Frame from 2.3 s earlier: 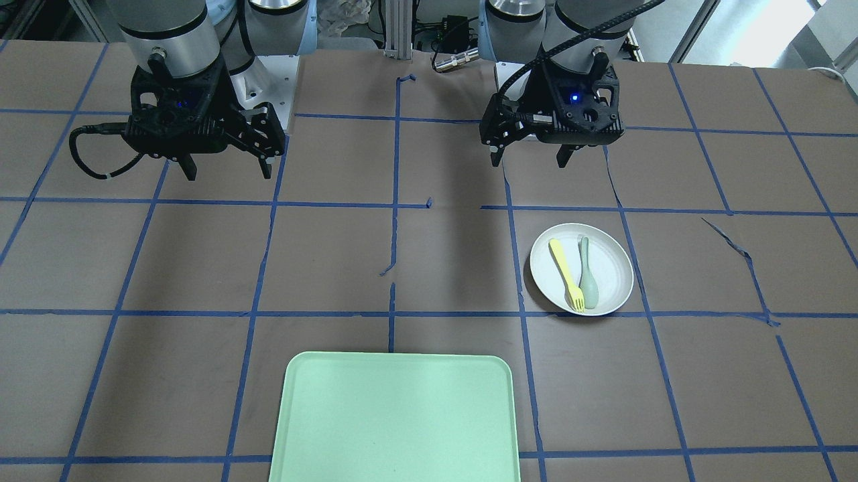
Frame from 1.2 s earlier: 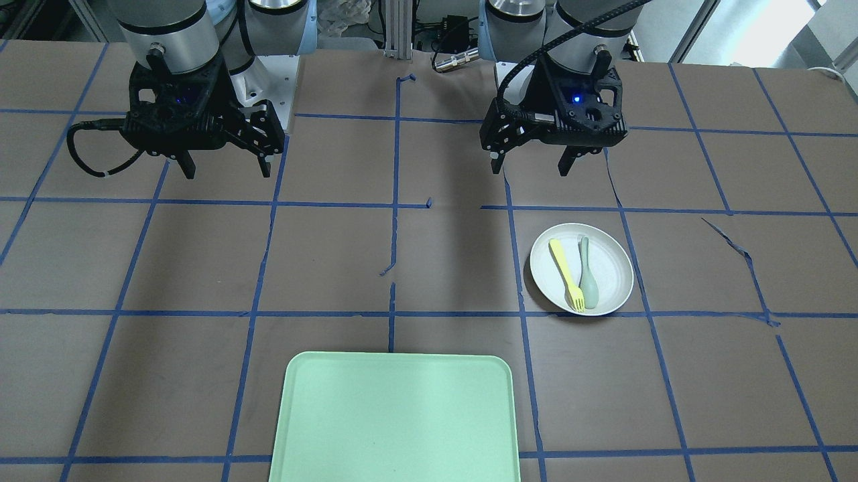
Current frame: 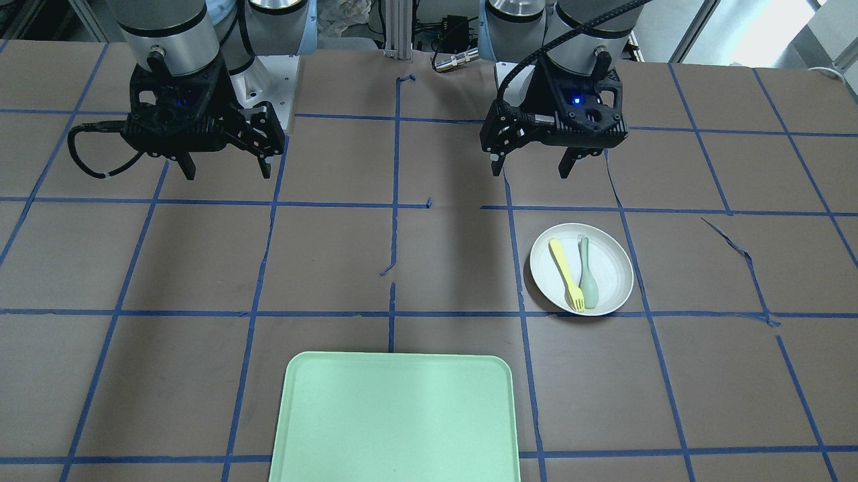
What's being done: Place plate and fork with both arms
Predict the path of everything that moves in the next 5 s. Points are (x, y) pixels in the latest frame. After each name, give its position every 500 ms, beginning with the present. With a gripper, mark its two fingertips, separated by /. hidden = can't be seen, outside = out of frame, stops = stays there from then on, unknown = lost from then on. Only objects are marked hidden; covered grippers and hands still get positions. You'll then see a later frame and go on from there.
white round plate: (582, 269) (582, 269) (582, 269) (582, 269) (582, 269) (577, 274) (570, 284) (556, 295) (508, 335) (462, 375) (416, 415)
yellow plastic fork: (567, 274) (567, 274) (567, 274) (567, 274) (567, 274) (562, 280) (553, 289) (540, 300) (493, 339) (448, 380) (403, 421)
pale green spoon: (587, 274) (587, 274) (587, 274) (587, 274) (587, 274) (583, 280) (575, 288) (562, 299) (516, 339) (472, 379) (427, 419)
robot's left gripper: (558, 175)/(497, 173) (559, 178)/(498, 176) (605, 217)/(552, 217) (636, 249)/(594, 248) (632, 262)/(599, 262) (623, 270)/(610, 270) (619, 272)/(616, 272) (605, 293)/(603, 293) (530, 359)/(528, 359) (473, 418)/(471, 418) (463, 426)/(460, 426)

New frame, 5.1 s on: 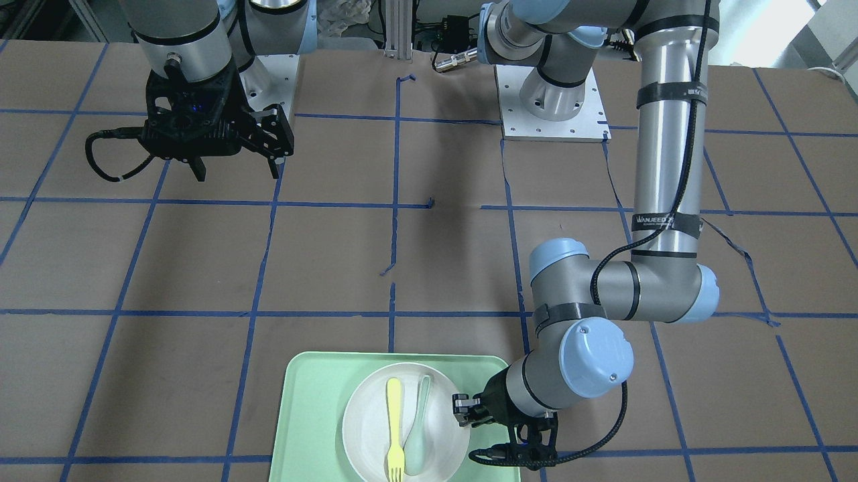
yellow plastic fork: (394, 430) (394, 430) (394, 430) (394, 430) (394, 430) (394, 430) (394, 430) (393, 430) (386, 431) (378, 432) (362, 435)
robot's left gripper: (469, 421)/(461, 421) (532, 354)/(487, 352) (570, 250)/(511, 248) (574, 190)/(514, 187) (575, 175)/(515, 173) stops
robot's right gripper: (275, 176)/(207, 178) (275, 176)/(207, 178) (275, 176)/(207, 178) (275, 176)/(208, 178) (276, 185)/(208, 187) (344, 278)/(278, 277) (412, 384)/(355, 381) (411, 391)/(364, 391) (404, 388)/(370, 388) (399, 389)/(376, 389) (394, 390)/(380, 390)

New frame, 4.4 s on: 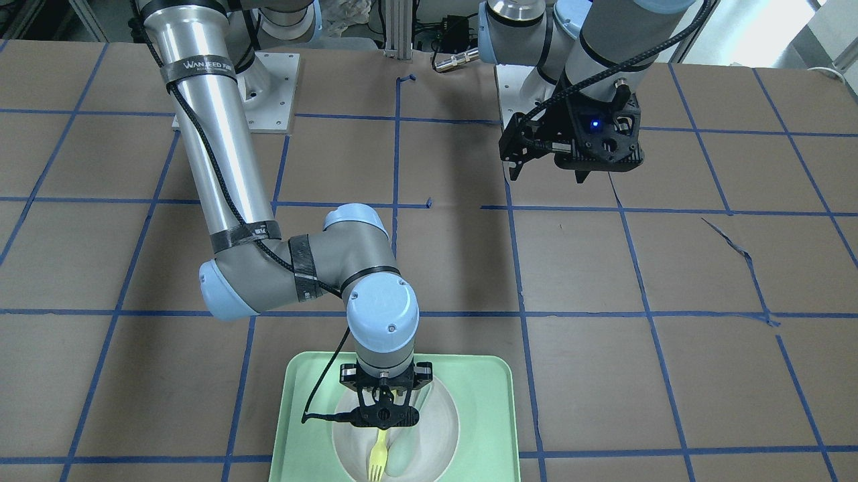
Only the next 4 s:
yellow plastic fork: (381, 431) (365, 434) (349, 438) (329, 434) (307, 426) stops
robot's right gripper: (400, 389)/(374, 389) (394, 390)/(380, 390) (383, 389)/(368, 389) (325, 395)/(310, 397) (317, 385)/(303, 386) (324, 380)/(282, 384) (280, 311)/(211, 314) (254, 208)/(180, 209) (261, 184)/(190, 182)

